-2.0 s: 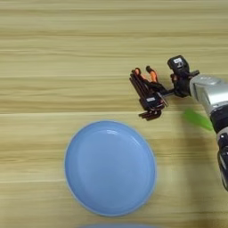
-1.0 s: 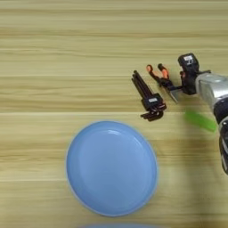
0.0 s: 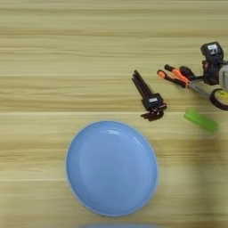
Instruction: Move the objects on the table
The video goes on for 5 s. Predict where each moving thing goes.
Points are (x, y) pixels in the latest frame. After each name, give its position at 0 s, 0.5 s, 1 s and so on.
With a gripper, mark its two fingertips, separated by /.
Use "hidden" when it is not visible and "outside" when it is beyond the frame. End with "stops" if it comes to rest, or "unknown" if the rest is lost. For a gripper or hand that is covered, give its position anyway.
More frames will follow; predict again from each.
blue round plate: (112, 168) (112, 168) (112, 168) (112, 168) (112, 168) (113, 168) (114, 167) (114, 162) (106, 138) (104, 128) (104, 127)
black two-finger gripper: (180, 68)/(206, 56) (179, 51)/(209, 39) (171, 40)/(199, 32) (146, 56)/(166, 35) (132, 131)/(131, 92) (128, 145)/(123, 107) (124, 159)/(115, 122) (119, 165)/(108, 130) (106, 138)/(105, 107) (102, 126)/(105, 97) (107, 112)/(112, 85)

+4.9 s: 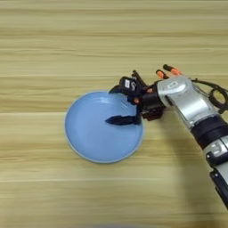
orange and black pliers: (182, 80) (182, 80) (182, 80) (182, 80) (182, 80) (182, 80) (182, 80) (177, 81) (171, 80) (163, 77) (149, 59)
black two-finger gripper: (105, 121)/(108, 93) (113, 76)/(126, 53) (139, 62)/(161, 52) (156, 69)/(180, 59) (163, 76)/(187, 66) (165, 81)/(188, 69) (168, 86)/(189, 72) (170, 87)/(184, 78) (170, 87)/(177, 82) (163, 84)/(168, 79) (150, 68)/(155, 63)

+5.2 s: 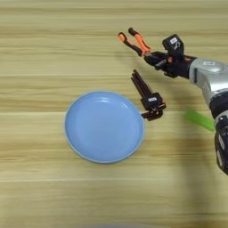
orange and black pliers: (141, 49) (129, 55) (120, 49) (111, 73) (103, 94) (104, 111) (103, 119) (104, 124) (103, 126) stops
black two-finger gripper: (144, 58)/(148, 53) (134, 64)/(138, 59) (128, 60)/(132, 53) (120, 84)/(121, 76) (112, 103)/(114, 94) (113, 118)/(115, 109) (114, 126)/(115, 116) (113, 131)/(115, 122) (112, 134)/(113, 122) (118, 121)/(123, 106) (126, 105)/(136, 86)

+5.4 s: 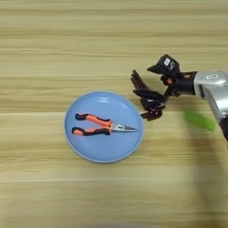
hex key set in black holder: (150, 97) (150, 97) (150, 97) (148, 97) (147, 98) (146, 98) (146, 99) (145, 100) (145, 100) (145, 97) (145, 94)
black two-finger gripper: (133, 91)/(147, 70) (133, 78)/(153, 63) (132, 90)/(151, 75) (136, 96)/(154, 79) (141, 102)/(157, 83) (147, 108)/(162, 88) (154, 110)/(168, 90) (156, 109)/(170, 91) (156, 109)/(168, 94) (156, 106)/(165, 93) (156, 103)/(163, 93)

